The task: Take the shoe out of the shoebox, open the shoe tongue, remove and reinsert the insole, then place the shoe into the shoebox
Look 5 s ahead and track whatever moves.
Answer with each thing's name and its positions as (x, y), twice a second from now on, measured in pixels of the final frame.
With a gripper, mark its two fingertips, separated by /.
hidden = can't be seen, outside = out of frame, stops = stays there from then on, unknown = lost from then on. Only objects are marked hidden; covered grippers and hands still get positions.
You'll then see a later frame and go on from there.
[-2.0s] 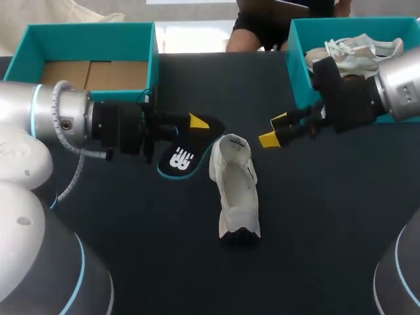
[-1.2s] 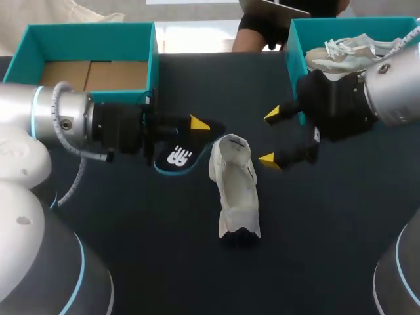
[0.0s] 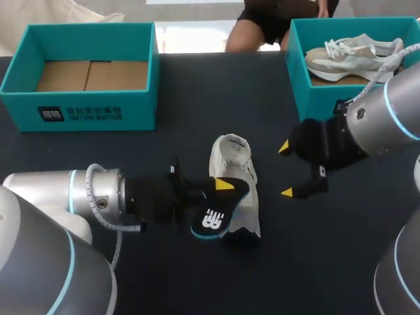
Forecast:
black insole with blue edge: (220, 205) (232, 205) (227, 208) (221, 210) (224, 213) (233, 213) (242, 213) (242, 212) (244, 205) (245, 199) (242, 197)
robot's left gripper: (232, 190)/(232, 193) (243, 191)/(243, 194) (239, 193)/(239, 195) (232, 195)/(233, 198) (235, 196)/(235, 199) (244, 200)/(244, 203) (252, 201)/(252, 204) (251, 200)/(252, 203) (248, 193)/(248, 196) (251, 188)/(251, 192) (248, 185)/(250, 196)
robot's right gripper: (285, 195)/(283, 158) (285, 198)/(283, 162) (285, 200)/(280, 165) (270, 202)/(265, 167) (262, 204)/(257, 170) stops

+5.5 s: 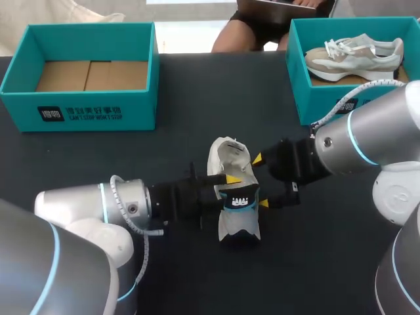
black insole with blue edge: (239, 196) (240, 198) (240, 194) (238, 187) (237, 184) (237, 183) (237, 183) (238, 181) (238, 183) (238, 183) (238, 180)
robot's left gripper: (240, 185)/(241, 198) (239, 194)/(240, 200) (238, 198)/(238, 201) (242, 189)/(242, 192) (241, 187)/(241, 196) (237, 193)/(237, 200) (235, 194)/(235, 196) (239, 183)/(239, 195) (235, 190)/(235, 200) (234, 196)/(234, 198) (236, 190)/(236, 192)

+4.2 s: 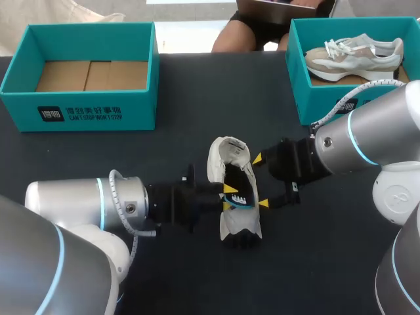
robot's left gripper: (235, 194)/(235, 202) (234, 193)/(234, 195) (238, 185)/(238, 195) (238, 189)/(238, 196) (239, 198)/(239, 200) (237, 193)/(237, 196) (241, 194)/(241, 202) (238, 199)/(238, 201) (236, 183)/(236, 198) (232, 171)/(229, 195) (236, 150)/(224, 178)

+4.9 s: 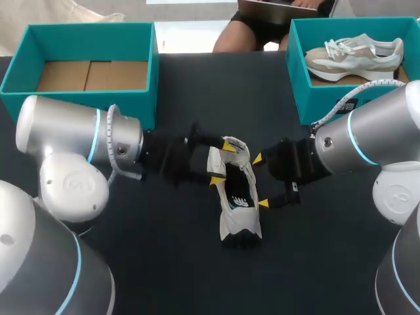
robot's left gripper: (233, 155)/(225, 178) (242, 140)/(220, 172) (244, 141)/(217, 169) (233, 148)/(210, 159) (225, 159)/(224, 159) (230, 186)/(229, 186) (234, 196)/(234, 197) (238, 208)/(238, 208) (238, 217)/(237, 217) (241, 211)/(241, 211) (235, 182)/(234, 182)
robot's right gripper: (261, 204)/(256, 169) (277, 198)/(272, 164) (310, 177)/(302, 142) (330, 163)/(321, 127) stops

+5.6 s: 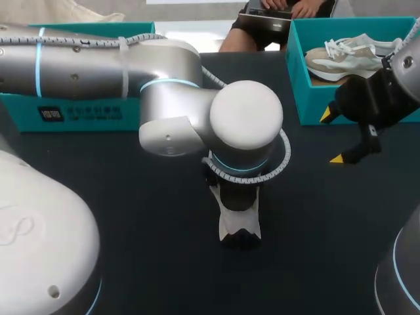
robot's left gripper: (250, 185)/(219, 186) (251, 179)/(216, 178) (251, 158)/(215, 158) (244, 154)/(227, 154) (239, 171)/(227, 171) (235, 175)/(224, 174) (231, 184)/(217, 187) (233, 176)/(199, 192) (234, 191)/(210, 220) (237, 203)/(233, 227) (232, 199)/(244, 233)

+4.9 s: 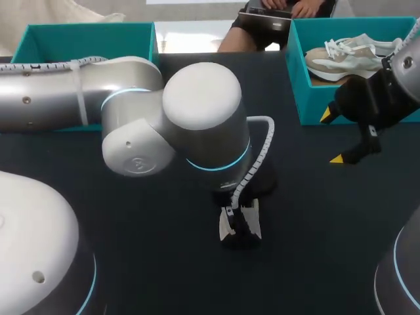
white and beige sneaker: (236, 190) (236, 190) (236, 190) (235, 190) (234, 190) (234, 190) (230, 191) (219, 148) (212, 118) (199, 96) (182, 73)
robot's left gripper: (234, 199)/(243, 233) (240, 203)/(248, 238) (236, 213)/(243, 244) (243, 224)/(248, 246) (238, 225)/(242, 244) (233, 230)/(236, 246) (232, 240)/(233, 247) (219, 201)/(218, 208) (203, 161)/(201, 167) (195, 145)/(193, 152) (144, 107)/(140, 112)

